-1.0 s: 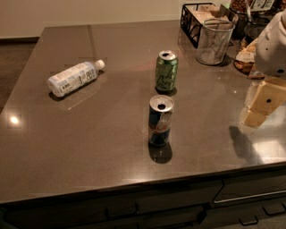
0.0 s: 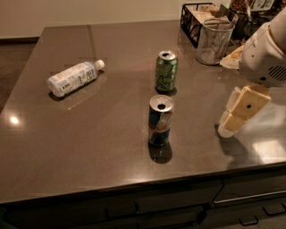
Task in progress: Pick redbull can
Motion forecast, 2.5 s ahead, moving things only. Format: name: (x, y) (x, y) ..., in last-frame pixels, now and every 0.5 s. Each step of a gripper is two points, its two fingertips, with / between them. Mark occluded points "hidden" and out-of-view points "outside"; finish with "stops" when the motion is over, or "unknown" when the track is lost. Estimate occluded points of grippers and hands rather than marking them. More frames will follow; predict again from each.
robot gripper: (224, 134)/(221, 64) (203, 139)/(201, 70) (184, 145)/(182, 78) (169, 144)/(168, 84) (155, 143)/(153, 89) (152, 130)/(152, 98)

